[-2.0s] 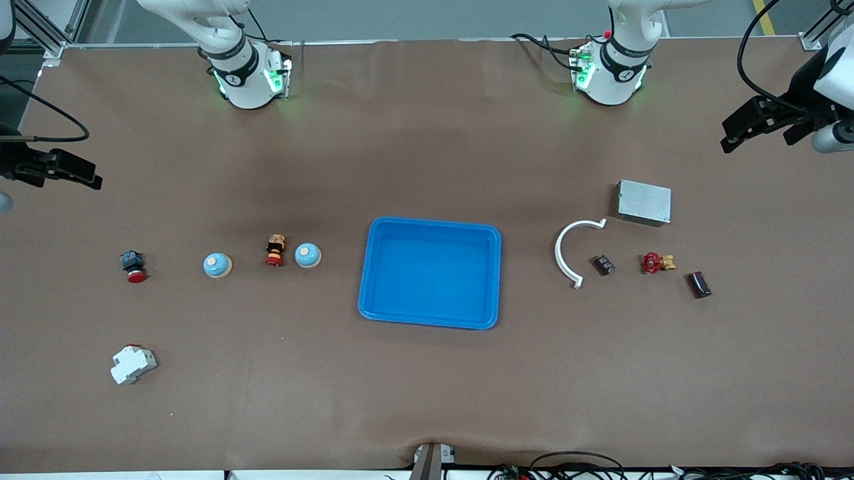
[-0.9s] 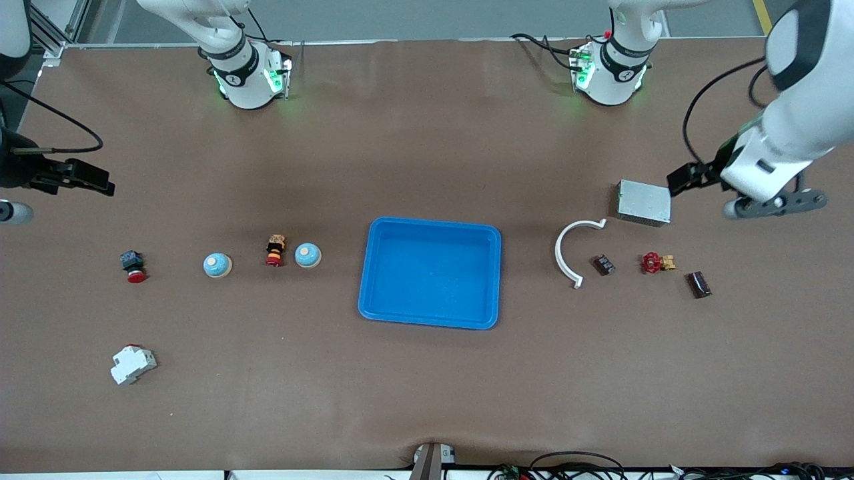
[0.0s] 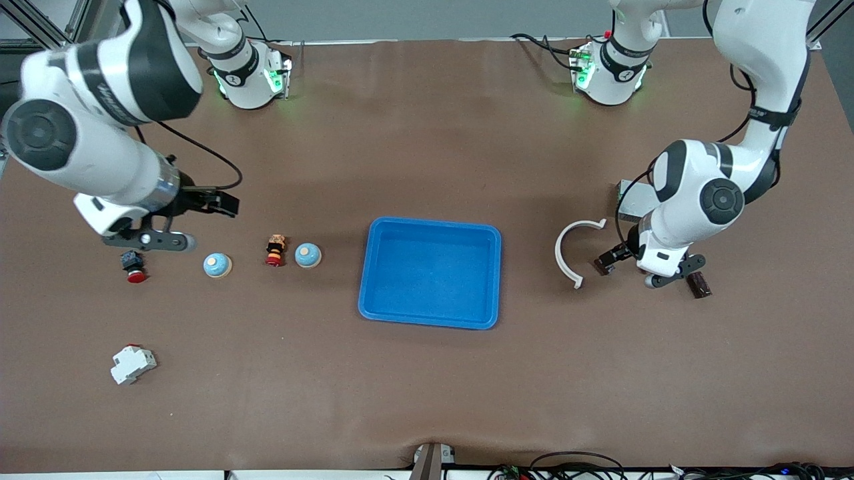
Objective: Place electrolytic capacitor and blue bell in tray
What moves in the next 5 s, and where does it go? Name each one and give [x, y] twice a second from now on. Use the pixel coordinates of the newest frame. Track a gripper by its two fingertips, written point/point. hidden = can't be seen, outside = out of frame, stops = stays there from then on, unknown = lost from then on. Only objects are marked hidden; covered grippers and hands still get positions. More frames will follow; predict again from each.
small black electrolytic capacitor: [604, 265] [604, 265] [604, 265] [611, 268] [563, 264] [503, 259] [471, 256] stops
robot's left gripper: [605, 261]/[632, 248] [597, 270]/[618, 256] [599, 266]/[609, 259] [605, 272]/[616, 266] [561, 267]/[571, 259] [500, 259]/[509, 250] [465, 247]/[473, 237] [470, 254]/[482, 237] [495, 279]/[515, 248] [623, 293]/[650, 264] [690, 288]/[718, 272]
robot's right gripper: [187, 210]/[234, 213] [243, 225]/[283, 229] [272, 240]/[310, 243] [286, 253]/[322, 252] [289, 257]/[324, 251] [285, 263]/[319, 254] [284, 260]/[317, 251] [287, 257]/[320, 249] [290, 258]/[323, 249] [296, 258]/[320, 251] [298, 257]/[320, 251]

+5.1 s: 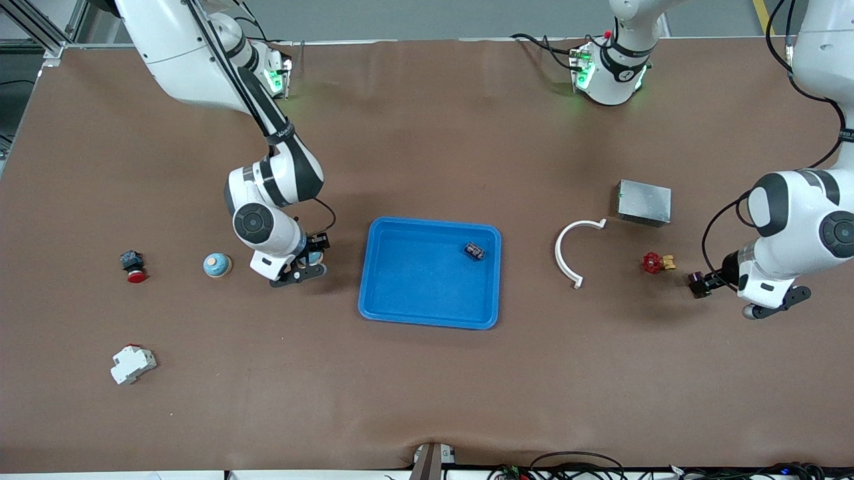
blue bell: [314, 255] [335, 245] [362, 247] [389, 248] [397, 249] stops
dark brown electrolytic capacitor: [698, 284] [698, 284] [695, 286] [693, 288] [673, 286] [628, 277] [564, 272] [498, 271] [471, 279] stops
robot's left gripper: [694, 288]/[720, 276] [702, 288]/[720, 282] [697, 286]/[713, 282] [691, 288]/[702, 285] [670, 288]/[680, 286] [621, 277]/[632, 274] [549, 264]/[560, 259] [501, 266]/[511, 260] [474, 276]/[482, 268] [471, 293]/[487, 274] [485, 317]/[508, 289]
robot's right gripper: [299, 255]/[321, 249] [319, 243]/[343, 240] [362, 231]/[386, 233] [381, 240]/[404, 243] [385, 243]/[408, 246] [386, 243]/[409, 245] [386, 242]/[413, 244] [382, 233]/[417, 236] [336, 199]/[377, 198] [271, 191]/[312, 182] [232, 213]/[270, 198]

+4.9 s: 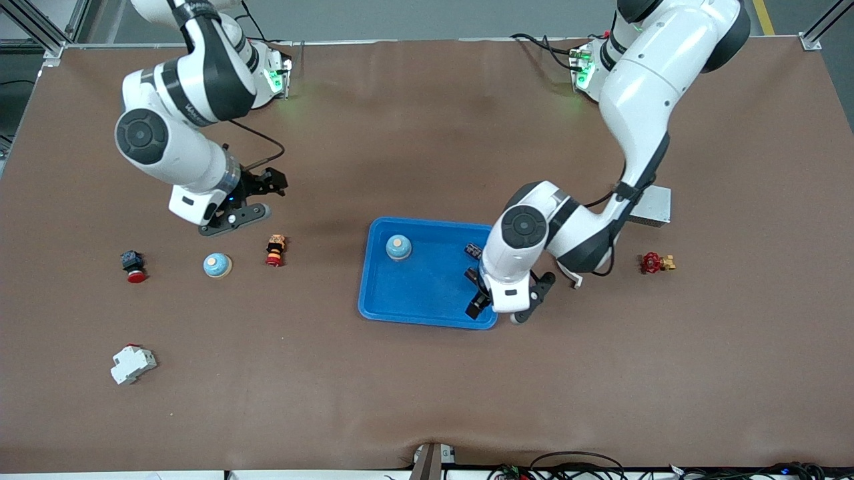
robot's left gripper: [476, 311]/[498, 283] [528, 320]/[559, 295] [612, 306]/[653, 286] [646, 297]/[692, 281] [677, 278]/[727, 269] [741, 217]/[803, 212] [758, 152]/[822, 144] [753, 137]/[816, 132] [746, 141]/[809, 136] stops
robot's right gripper: [243, 206]/[281, 192] [206, 230]/[241, 212] [202, 246]/[237, 227] [193, 259]/[225, 239] [204, 262]/[234, 242] [205, 262]/[234, 243] [205, 264]/[234, 245] [203, 266]/[233, 247] [203, 259]/[232, 240] [194, 263]/[223, 243] [187, 274]/[216, 253]

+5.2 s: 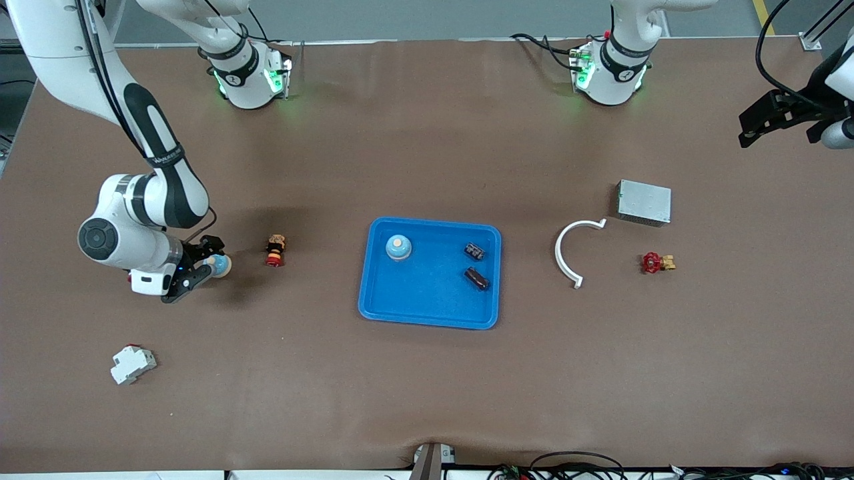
blue bell: [218, 265] [218, 265] [218, 265] [218, 265] [218, 265] [220, 263] [235, 256] [279, 246] [329, 248] [362, 260] [383, 275]
robot's right gripper: [191, 274]/[220, 253] [196, 275]/[224, 254] [197, 274]/[225, 254] [198, 274]/[225, 253] [201, 273]/[227, 253] [206, 271]/[225, 256] [221, 254]/[243, 242] [265, 241]/[292, 236] [321, 245]/[348, 245] [357, 252]/[382, 255] [373, 268]/[398, 272]

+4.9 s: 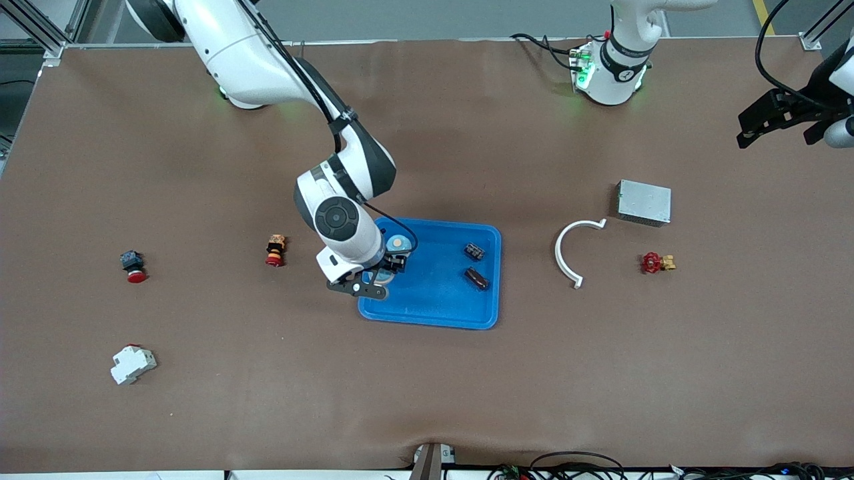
robot's left gripper: [742, 143]/[803, 140] [744, 141]/[805, 138] [744, 141]/[806, 138] [748, 141]/[810, 137] [749, 141]/[811, 136] [753, 139]/[816, 134] [755, 139]/[817, 133] [756, 138]/[818, 133] [761, 128]/[823, 121] [765, 129]/[826, 121] [747, 132]/[807, 127]
robot's right gripper: [371, 266]/[396, 270] [377, 278]/[401, 282] [382, 280]/[405, 285] [385, 280]/[408, 284] [380, 279]/[413, 286] [365, 243]/[403, 250] [339, 202]/[380, 207] [279, 177]/[322, 180] [224, 173]/[270, 174] [194, 178]/[239, 178] [166, 182]/[212, 180]

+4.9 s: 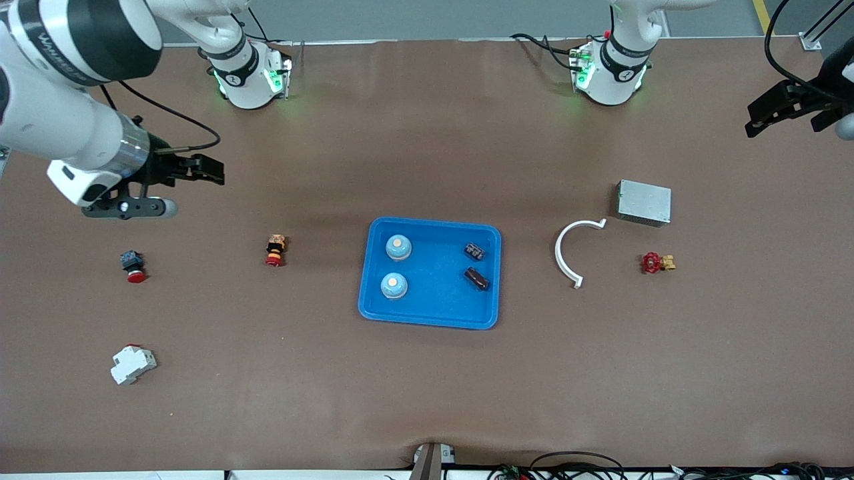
robot's right gripper: [175, 182]/[221, 180] [159, 182]/[206, 179] [115, 185]/[164, 184] [68, 176]/[118, 176] [44, 174]/[95, 175] [48, 173]/[99, 174] [47, 179]/[98, 180] [46, 181]/[97, 182] [49, 182]/[99, 182] [59, 189]/[109, 188] [83, 196]/[134, 192]

